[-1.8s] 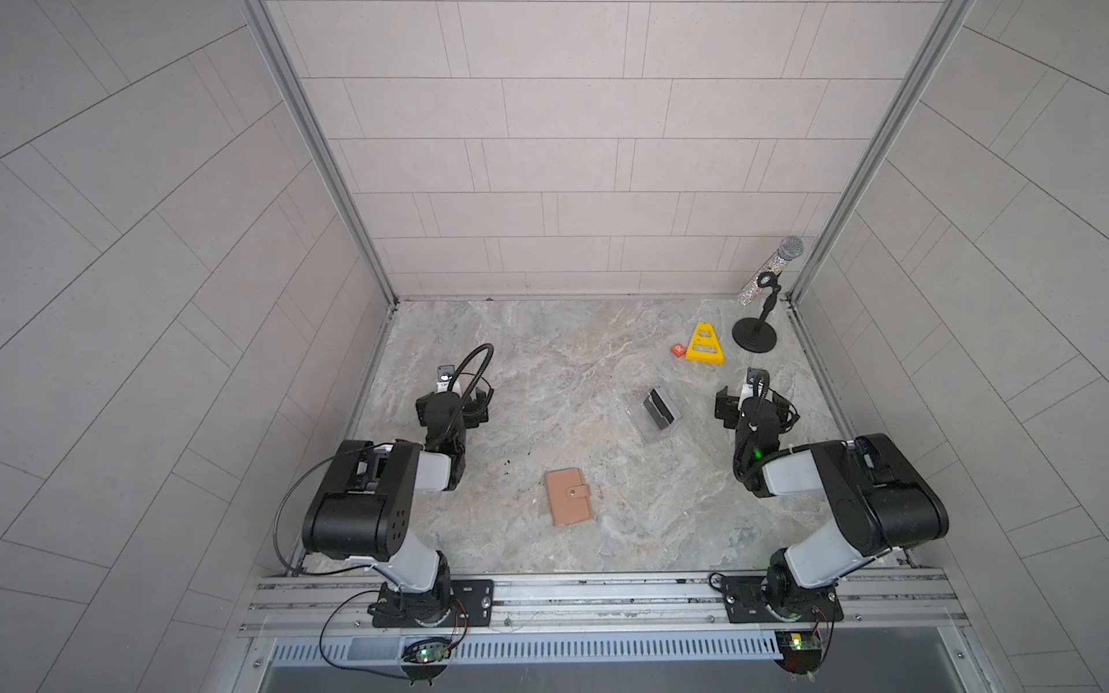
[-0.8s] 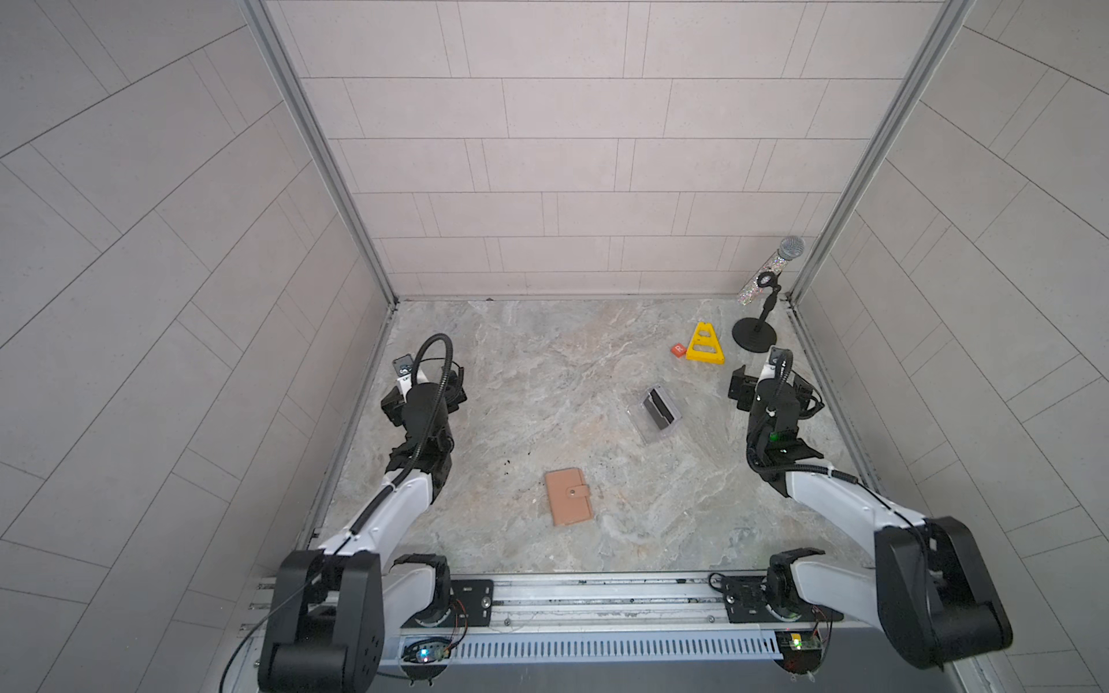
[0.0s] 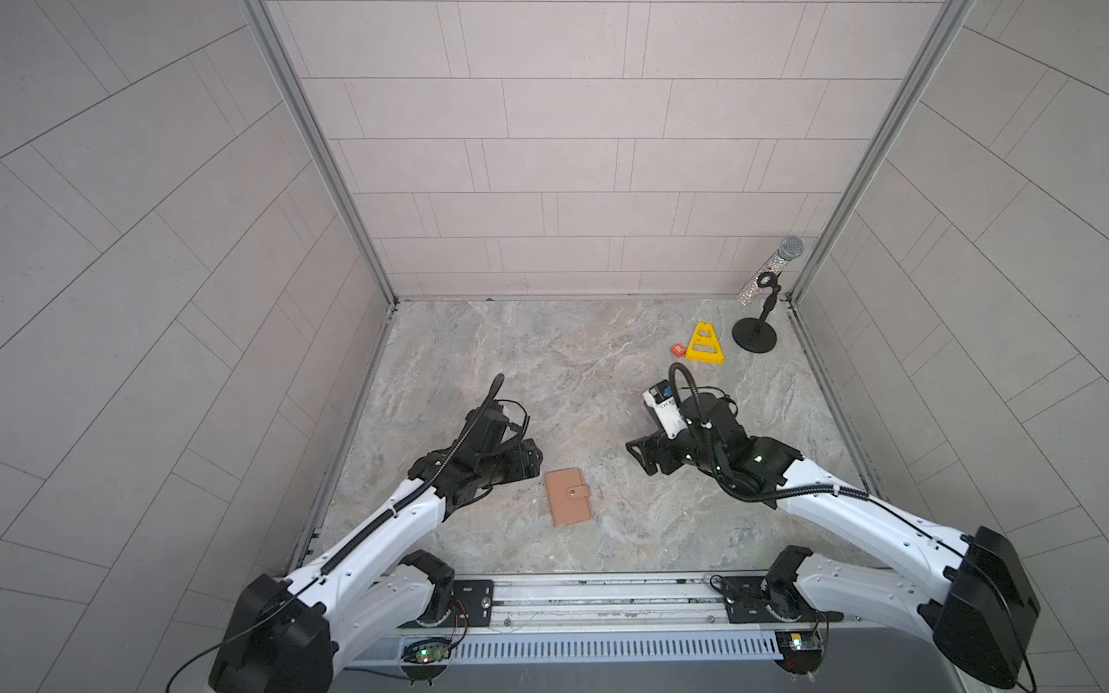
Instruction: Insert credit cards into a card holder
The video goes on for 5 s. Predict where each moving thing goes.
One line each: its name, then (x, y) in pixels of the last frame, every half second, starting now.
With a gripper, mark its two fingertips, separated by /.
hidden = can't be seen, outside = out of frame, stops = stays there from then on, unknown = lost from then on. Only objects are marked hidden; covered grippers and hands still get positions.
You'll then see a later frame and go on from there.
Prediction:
left gripper: (539, 468)/(537, 452) (550, 488)/(547, 477) (559, 488)/(556, 480) (561, 487)/(560, 481) (562, 489)/(560, 482) (563, 489)/(561, 482) (556, 492)/(554, 485) stops
right gripper: (648, 473)/(627, 447) (619, 500)/(599, 480) (594, 507)/(576, 491) (583, 506)/(567, 493) (580, 504)/(567, 492) (580, 502)/(574, 494) (591, 501)/(584, 490) (607, 497)/(601, 489) (619, 495)/(610, 482) (600, 499)/(588, 486) (591, 500)/(580, 488)

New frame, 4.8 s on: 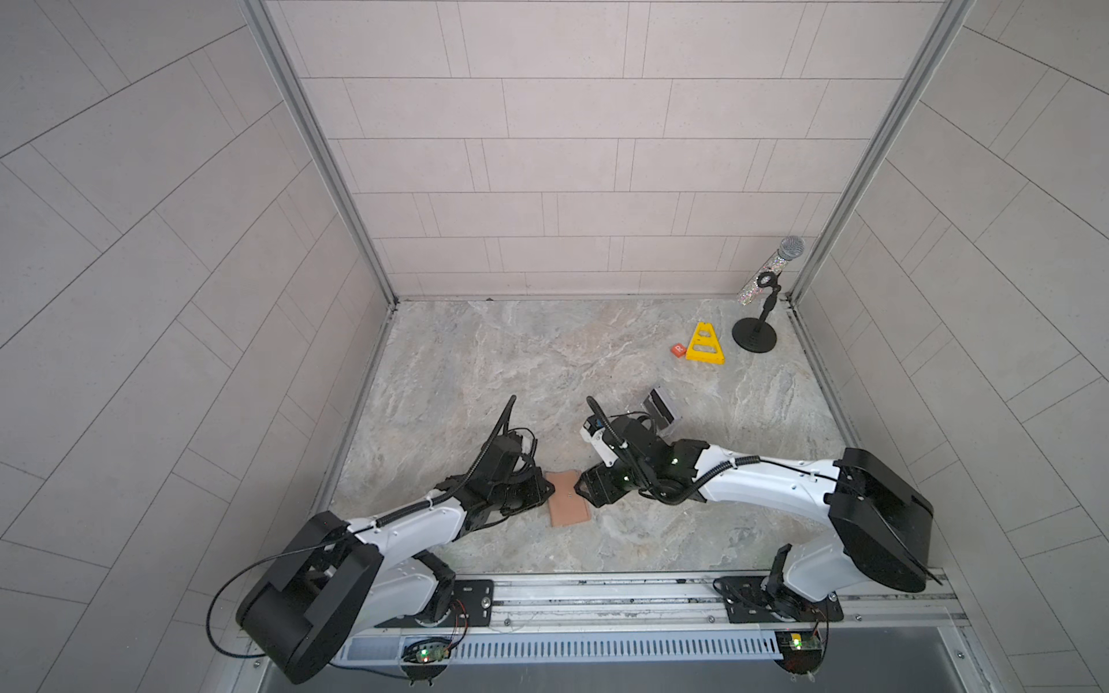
tan leather card holder: (568, 497) (568, 497) (575, 494) (594, 470) (598, 478) (599, 472) (605, 470) (607, 464) (596, 468) (580, 471) (580, 473)
left gripper: (554, 492)/(553, 485) (554, 492)/(553, 485) (560, 488)/(558, 481) (564, 477)/(567, 469) (570, 475)/(574, 466) (581, 472)/(585, 463) (593, 470)/(596, 463) (601, 470)/(605, 463) (580, 482)/(580, 475) (556, 490)/(556, 482) (553, 490)/(553, 482)
right gripper: (589, 501)/(575, 489) (595, 498)/(587, 487) (602, 494)/(597, 485) (614, 483)/(611, 474) (618, 479)/(615, 470) (622, 457)/(618, 450) (636, 450)/(632, 444) (648, 450)/(645, 444) (641, 452)/(638, 445) (624, 470)/(619, 452) (619, 475)/(612, 454)

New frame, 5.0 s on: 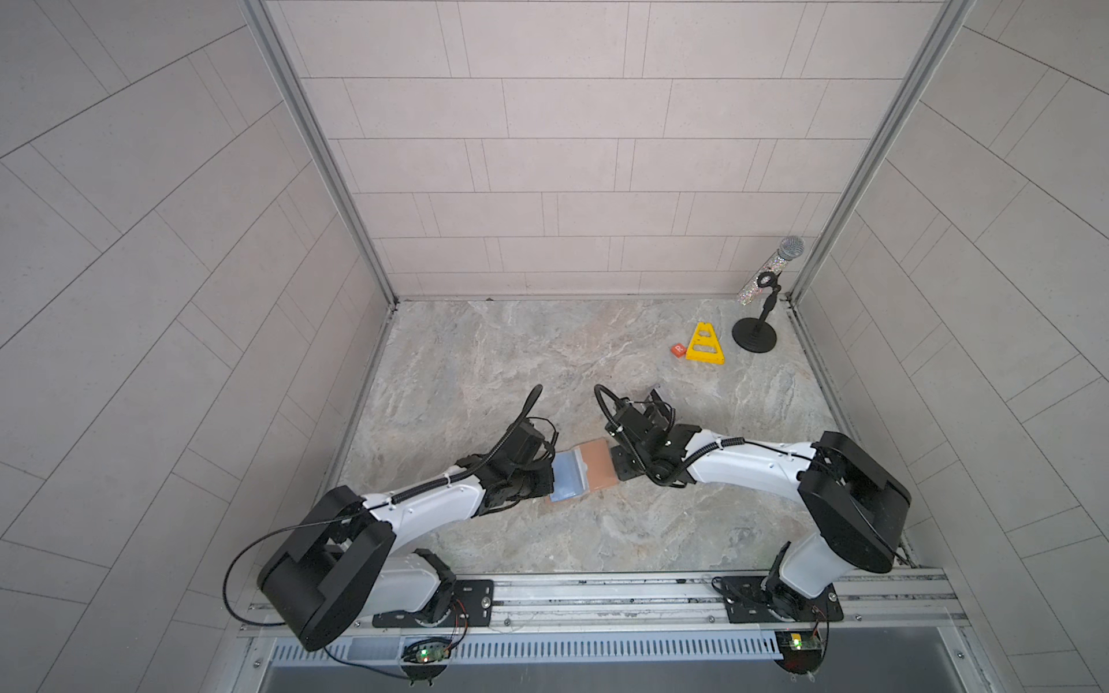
left gripper: (553, 490)/(553, 482) (554, 485)/(556, 471) (567, 476)/(574, 459) (591, 470)/(596, 461) (597, 460)/(603, 451) (612, 438)/(618, 428) (628, 425)/(633, 416) (636, 418)/(640, 409) stops
right gripper: (619, 475)/(612, 454) (624, 468)/(617, 447) (626, 463)/(615, 444) (646, 459)/(634, 437) (677, 433)/(670, 414) (671, 423)/(666, 406) (663, 411)/(661, 399) stops

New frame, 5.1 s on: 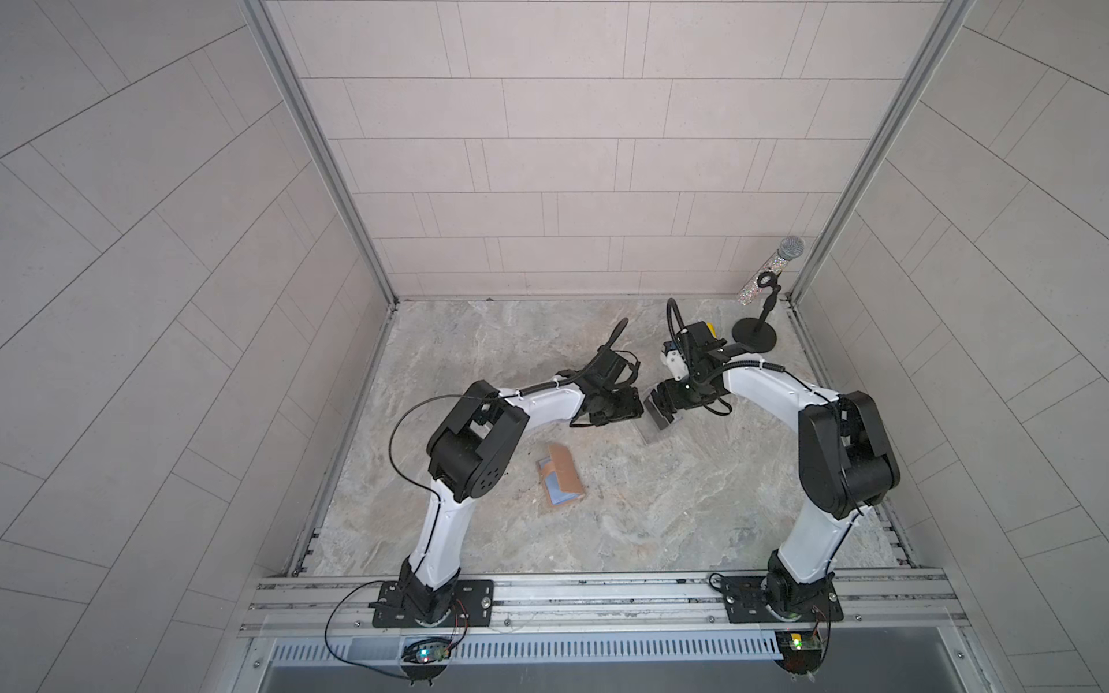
black credit card: (659, 409) (660, 407) (662, 405) (664, 404) (665, 404) (665, 402) (666, 398) (673, 383) (676, 393) (664, 404) (660, 404)
left gripper: (641, 414)/(643, 407) (641, 414)/(643, 407) (643, 414)/(645, 407) (643, 414)/(645, 407) (643, 414)/(645, 407) (643, 414)/(645, 407) (643, 413)/(645, 406) (646, 400)/(648, 390) (563, 421)/(565, 405) (525, 456)/(525, 447) (539, 468)/(539, 461)
right gripper: (659, 405)/(660, 398) (659, 404)/(660, 398) (660, 402)/(662, 398) (662, 400)/(664, 397) (664, 400)/(665, 397) (664, 399)/(666, 395) (666, 394)/(668, 391) (678, 383)/(678, 378) (683, 395)/(683, 390) (674, 404)/(672, 399) (671, 405)/(669, 400)

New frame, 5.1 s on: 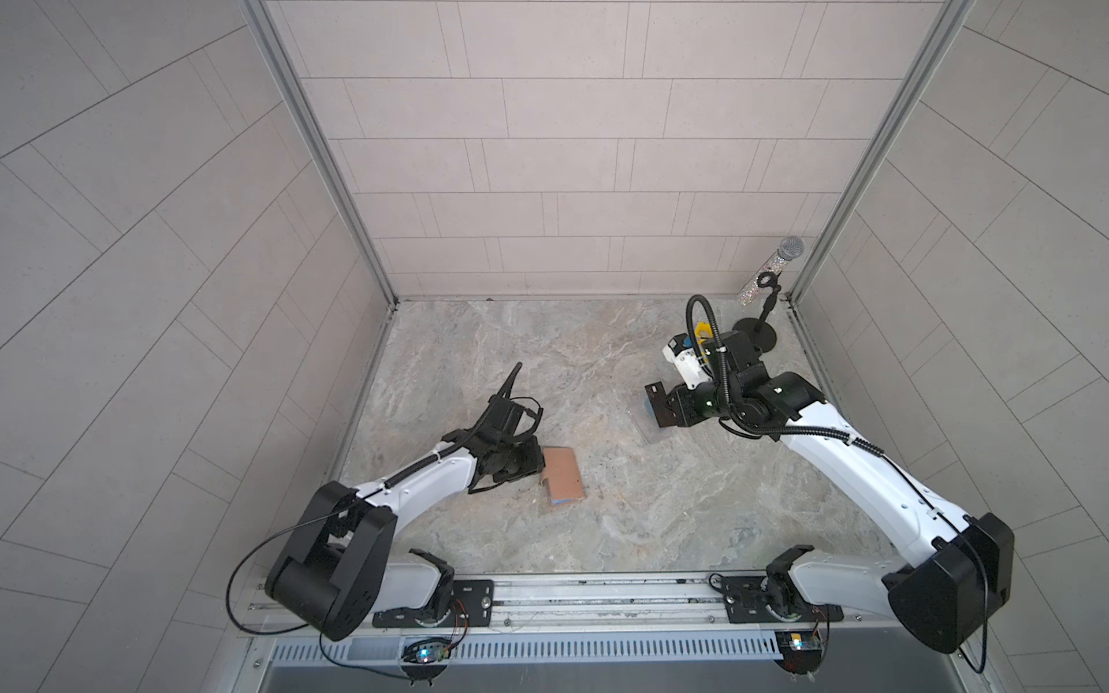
tan leather card holder: (561, 476) (567, 475) (569, 474) (575, 473) (581, 475) stops
black credit card: (660, 404) (646, 416) (635, 422) (632, 429) (629, 435) (613, 448) (611, 462) (609, 466) (604, 468) stops
left gripper: (542, 470)/(542, 463) (556, 461)/(556, 454) (575, 455)/(577, 448) (591, 463)/(594, 456) (600, 470)/(601, 463) (595, 468)/(597, 461) (592, 465)/(593, 457) (577, 481)/(579, 471) (571, 489)/(573, 479) stops
right gripper: (671, 405)/(669, 400) (657, 416)/(655, 411) (646, 421)/(644, 415) (643, 427)/(641, 422) (639, 432)/(637, 427) (623, 446)/(622, 441) (622, 458)/(620, 453) (619, 461)/(618, 456) (615, 462)/(613, 458) stops

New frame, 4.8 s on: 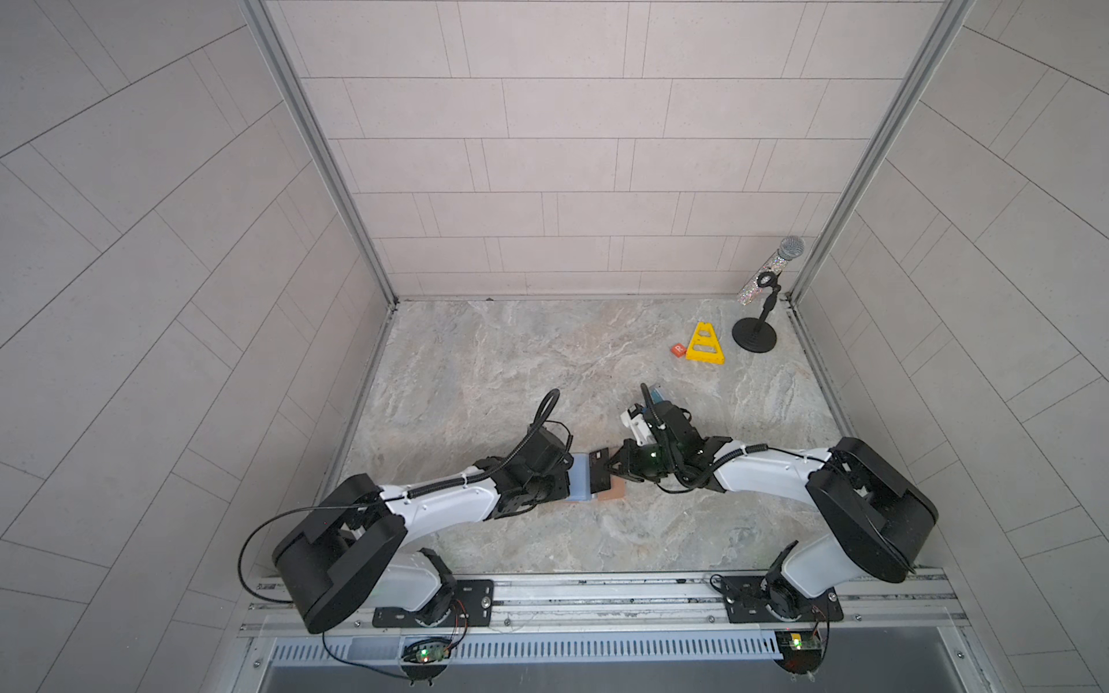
right gripper: (610, 464)/(608, 461) (605, 466)/(603, 463) (607, 470)/(605, 466) (604, 470)/(602, 466) (601, 470)/(599, 466) (596, 471)/(595, 467) stops

